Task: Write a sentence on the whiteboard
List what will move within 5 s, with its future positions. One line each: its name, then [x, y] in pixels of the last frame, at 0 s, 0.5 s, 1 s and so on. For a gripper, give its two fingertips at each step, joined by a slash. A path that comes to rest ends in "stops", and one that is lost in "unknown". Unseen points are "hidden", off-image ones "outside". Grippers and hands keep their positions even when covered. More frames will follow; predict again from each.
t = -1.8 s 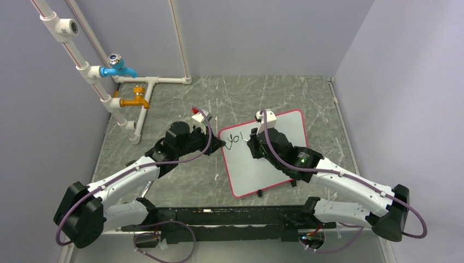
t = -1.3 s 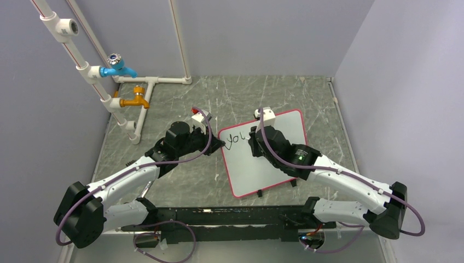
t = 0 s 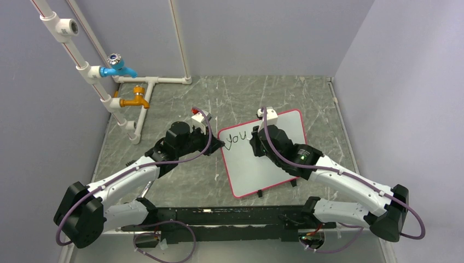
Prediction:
white marker pen: [257, 140] [261, 142] [278, 136] [278, 133] [275, 133] [272, 136] [274, 135] [275, 131] [271, 131] [271, 138] [276, 138]
robot's right gripper: [252, 140]/[254, 140] [256, 142]/[258, 142] [275, 132]/[277, 132] [274, 129]/[276, 129] [269, 130]/[271, 130] [266, 136]/[267, 135] [270, 132]/[272, 132] [271, 129]/[272, 129] [265, 129]/[267, 129] [265, 137]/[267, 137] [271, 137]/[273, 137]

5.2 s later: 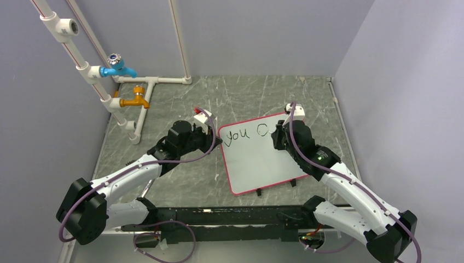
white marker pen: [278, 136] [283, 134] [280, 132] [278, 131] [280, 133] [281, 130] [280, 132] [282, 132] stops
robot's right gripper: [274, 134]/[275, 134] [278, 130]/[280, 130] [277, 130]/[279, 129] [273, 129]/[274, 129] [275, 133]/[277, 133] [276, 129]/[278, 129] [275, 131]/[277, 131] [276, 134]/[278, 134] [281, 127]/[283, 127] stops

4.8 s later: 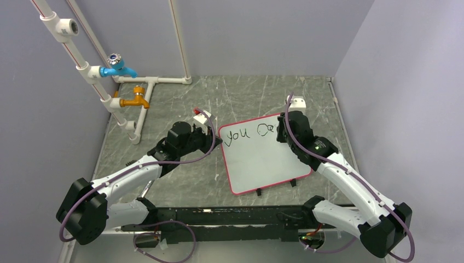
white marker pen: [283, 128] [283, 131] [283, 130] [283, 126] [285, 127] [288, 131] [291, 133] stops
robot's left gripper: [221, 140]/[222, 140] [221, 140]/[222, 141] [221, 140]/[222, 141] [221, 140]/[222, 141] [221, 140]/[222, 141] [221, 140]/[222, 141] [220, 140]/[221, 141] [219, 140]/[221, 142] [218, 137]/[223, 141] [223, 120]/[231, 131] [234, 105]/[240, 115]
robot's right gripper: [279, 128]/[281, 128] [279, 131]/[281, 131] [279, 131]/[281, 131] [279, 128]/[281, 127] [282, 126]/[283, 126] [284, 132]/[285, 132] [287, 131]/[289, 131] stops

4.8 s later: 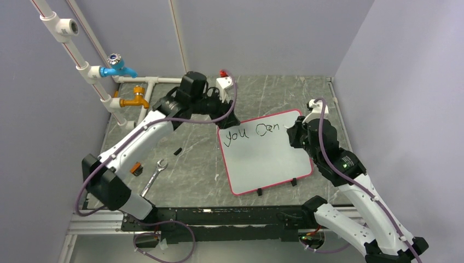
red-framed whiteboard: [265, 151] [265, 151] [265, 151] [265, 151] [267, 152] [266, 153] [265, 153] [265, 152] [263, 151] [259, 142] [259, 140]
white marker pen: [294, 132] [293, 133] [291, 134] [291, 134] [292, 135] [289, 137] [285, 142] [282, 146] [273, 147] [260, 154] [251, 157]
robot's left gripper: [233, 112]/[240, 123] [238, 116]/[243, 122] [244, 126]/[247, 128] [245, 128]/[246, 128] [247, 128]/[248, 128] [246, 132]/[246, 132] [247, 132]/[247, 133] [245, 131]/[246, 132] [241, 130]/[242, 130] [236, 123]/[237, 123] [236, 122]/[237, 123]
robot's right gripper: [290, 130]/[292, 130] [287, 131]/[289, 131] [287, 133]/[288, 133] [287, 133]/[289, 133] [288, 133]/[289, 133] [283, 135]/[285, 135] [280, 141]/[282, 140] [276, 144]/[278, 144] [270, 144]/[272, 143] [257, 151]/[259, 150] [245, 156]/[246, 155]

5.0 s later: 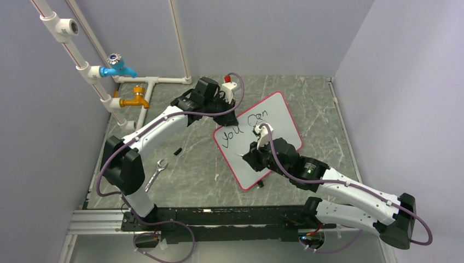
robot's right gripper: [244, 156]/[245, 155] [242, 155]/[243, 154] [239, 155]/[241, 154] [239, 158]/[241, 158] [243, 155]/[244, 155] [241, 152]/[243, 151] [247, 156]/[249, 156] [253, 150]/[254, 149] [249, 147]/[250, 146] [246, 148]/[248, 148] [243, 151]/[245, 150]

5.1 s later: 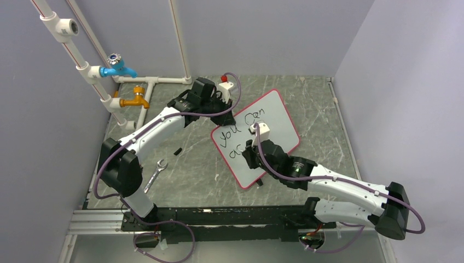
white marker pen: [249, 154] [252, 157] [252, 150] [253, 147] [255, 150] [256, 154] [256, 154] [255, 149] [256, 147] [258, 148] [260, 149]
robot's right gripper: [244, 152]/[245, 151] [248, 155]/[250, 154] [251, 148]/[253, 148] [247, 141]/[249, 140] [248, 144]/[250, 144] [252, 152]/[253, 152] [252, 152]/[253, 152] [250, 147]/[252, 146] [252, 142]/[253, 141] [253, 145]/[255, 144] [257, 148]/[258, 148]

